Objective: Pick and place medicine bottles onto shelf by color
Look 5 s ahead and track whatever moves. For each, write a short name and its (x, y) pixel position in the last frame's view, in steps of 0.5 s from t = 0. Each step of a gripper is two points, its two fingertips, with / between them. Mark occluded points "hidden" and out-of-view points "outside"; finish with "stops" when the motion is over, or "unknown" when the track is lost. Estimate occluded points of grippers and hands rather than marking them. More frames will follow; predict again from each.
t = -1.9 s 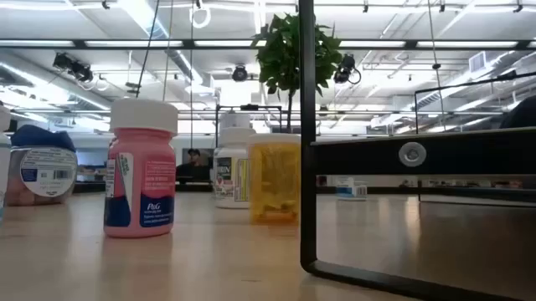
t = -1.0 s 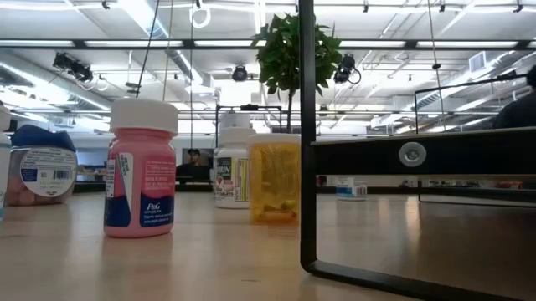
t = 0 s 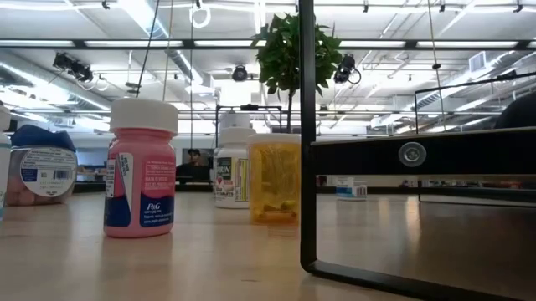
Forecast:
robot's right gripper: outside outside outside outside outside (298, 2)/(299, 4) (303, 65)/(317, 74) (321, 111)/(344, 118) (338, 141)/(363, 143) (339, 146)/(364, 148) (340, 152)/(365, 154)

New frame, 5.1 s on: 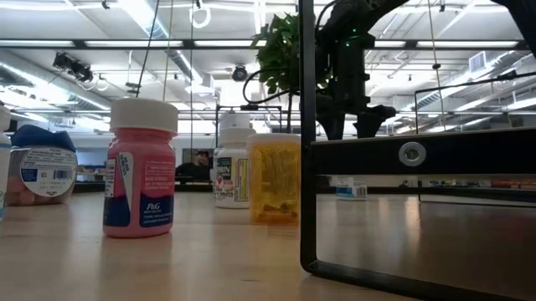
small white bottle with blue label: (352, 175) (352, 175) (352, 175) (355, 175) (354, 175) (352, 173) (349, 169) (363, 139) (388, 92) (459, 46) (523, 2)
robot's right gripper: (340, 152)/(365, 154) (340, 153)/(365, 154) (352, 167)/(378, 167) (347, 167)/(371, 168) (349, 167)/(367, 168) (347, 167)/(366, 167) (347, 167)/(363, 167) (339, 132)/(354, 135) (376, 74)/(392, 81) (468, 23)/(493, 30) outside

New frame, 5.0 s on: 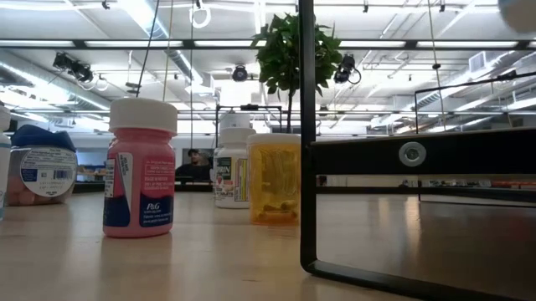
robot's left gripper: outside outside outside outside outside outside outside outside outside outside (201, 5)/outside
robot's right gripper: outside outside outside outside outside outside outside outside outside outside outside/(380, 5)

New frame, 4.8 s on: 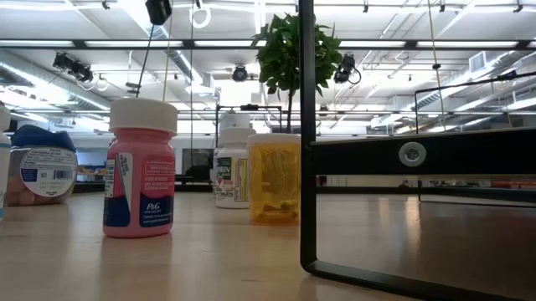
white aspirin bottle: (237, 168) (237, 168) (237, 168) (237, 168) (237, 168) (237, 168) (237, 168) (237, 168) (237, 168) (272, 111) (318, 24)
robot's left gripper: outside (178, 24)/(179, 5) (197, 38)/(200, 21) (225, 74)/(236, 48) (239, 98)/(244, 78) (229, 114)/(232, 100) (237, 113)/(230, 99) (241, 148)/(232, 142) (247, 146)/(239, 140) (263, 115)/(257, 109) (313, 4)/outside
robot's right gripper: outside (294, 5)/(331, 33) (320, 37)/(336, 60) (377, 32)/(380, 51) outside/(401, 15) outside/(405, 10) outside outside outside outside outside

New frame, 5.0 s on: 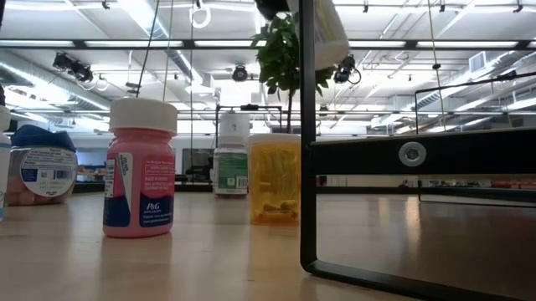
white aspirin bottle: (318, 24) (328, 10) (336, 3) (353, 9) (378, 2) (401, 25) (421, 48) (426, 66) (435, 71) (444, 64) (453, 57)
robot's left gripper: (313, 4)/outside outside outside outside outside outside (423, 15)/outside (425, 35)/(411, 14) (434, 45)/(420, 22) (446, 31)/(417, 7) outside

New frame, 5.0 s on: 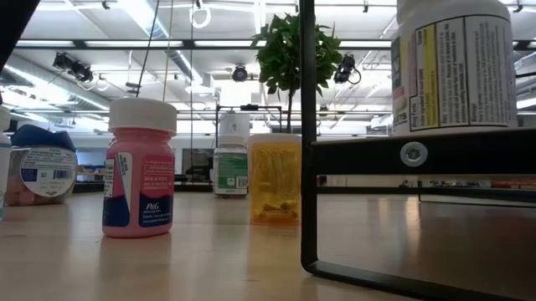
robot's left gripper: outside outside outside outside outside outside outside outside outside outside (202, 17)/outside
robot's right gripper: outside outside outside outside outside outside outside outside outside/(357, 2) outside/(348, 12) (356, 29)/(344, 57)

